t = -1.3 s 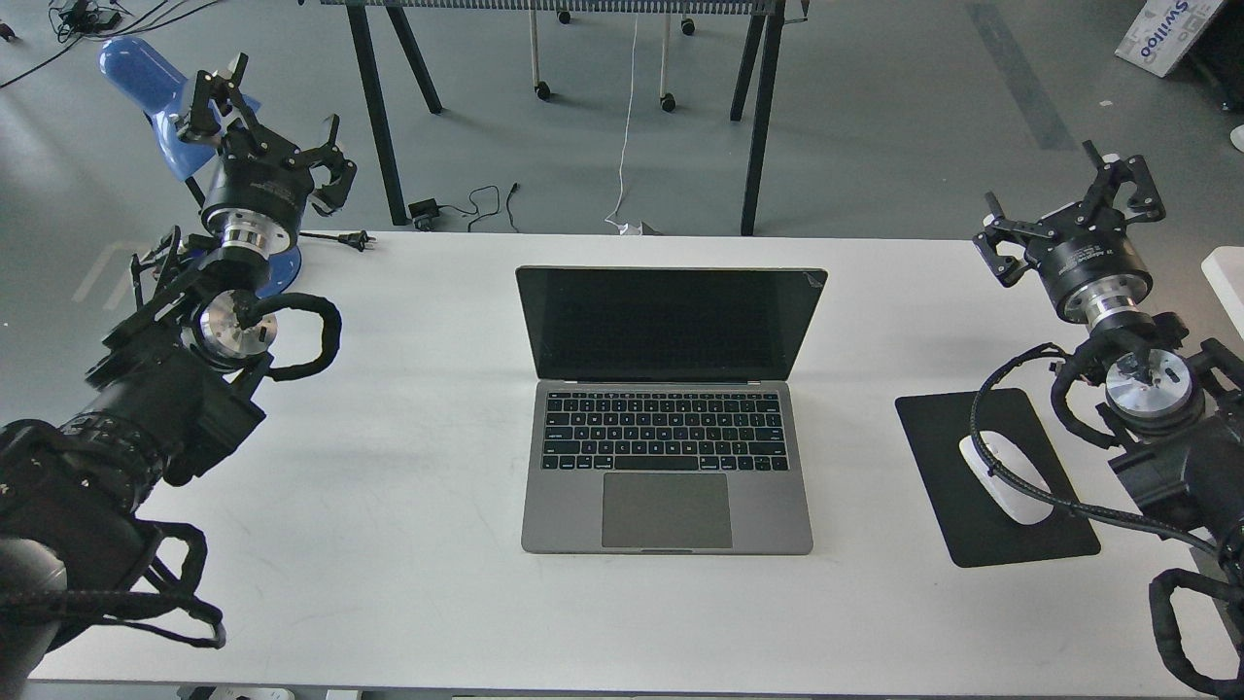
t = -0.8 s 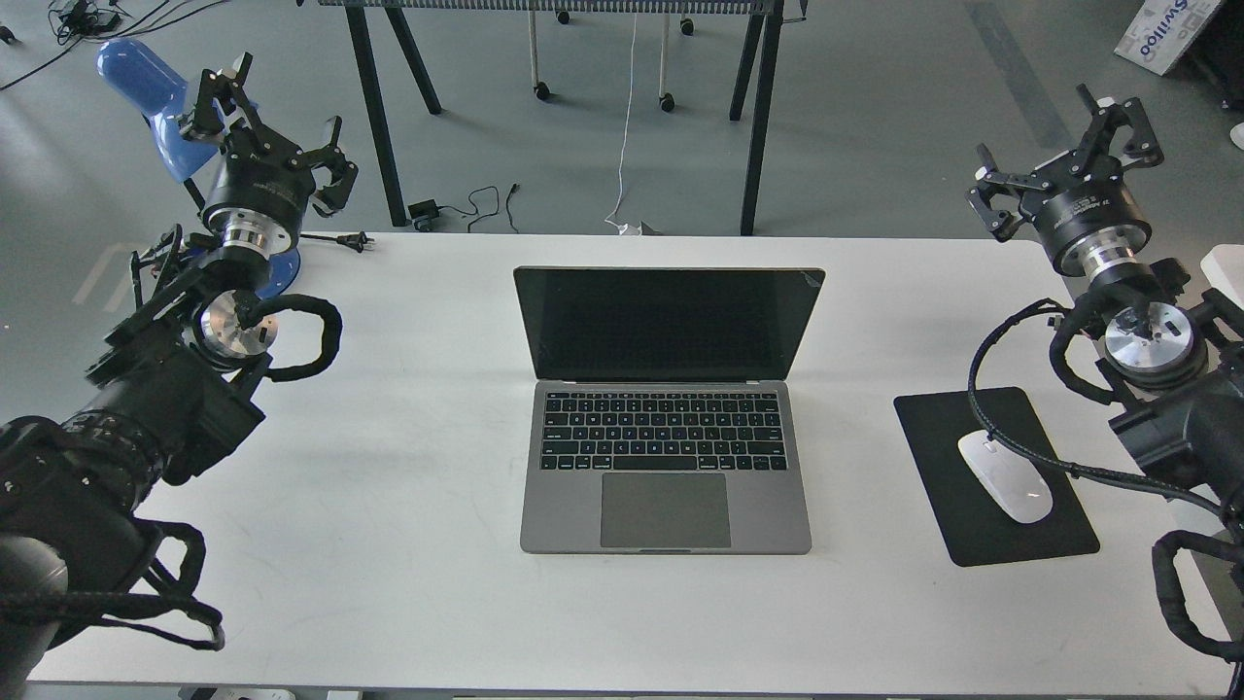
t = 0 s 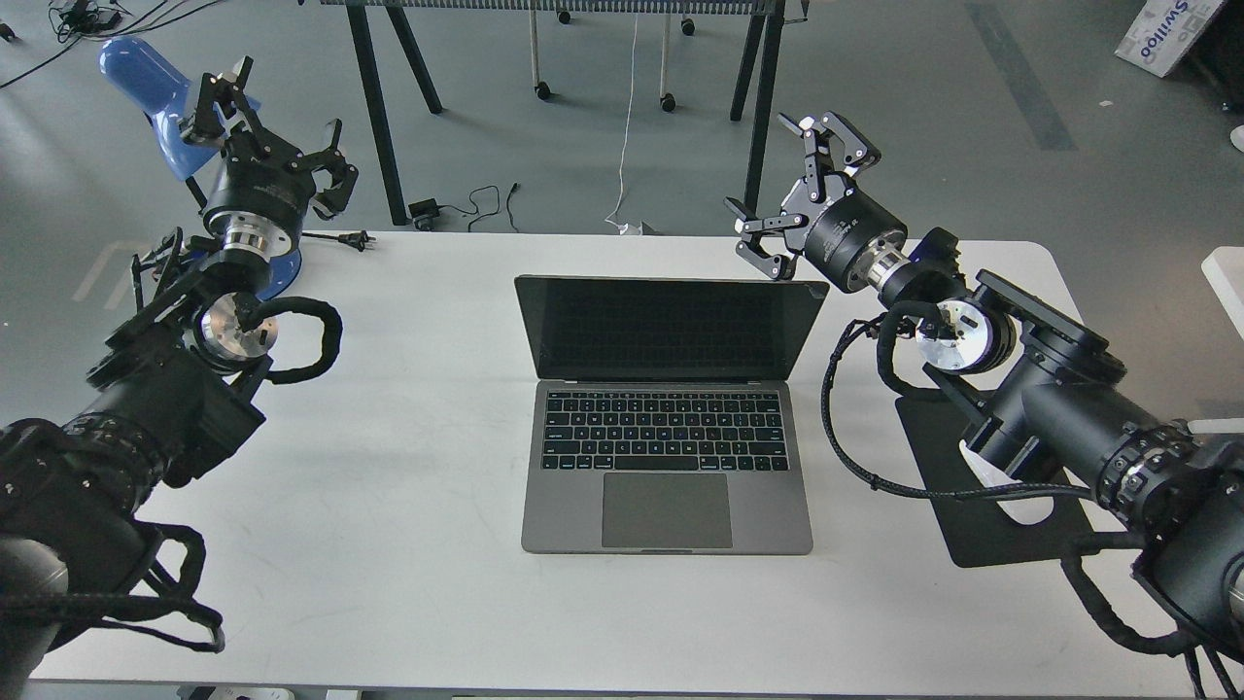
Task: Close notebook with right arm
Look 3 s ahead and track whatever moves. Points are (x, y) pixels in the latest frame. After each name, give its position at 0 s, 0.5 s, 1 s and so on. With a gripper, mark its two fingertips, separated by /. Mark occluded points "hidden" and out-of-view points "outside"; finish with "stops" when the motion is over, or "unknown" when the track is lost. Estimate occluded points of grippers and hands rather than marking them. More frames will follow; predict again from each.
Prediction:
grey laptop: (667, 414) (667, 434) (667, 454) (665, 467) stops
robot's right gripper: (783, 121)/(732, 198) (787, 196)/(743, 274) (773, 269)/(741, 348) (749, 374)/(734, 450) (744, 396)/(733, 470) (774, 307)/(749, 382) (995, 83)/(915, 159)

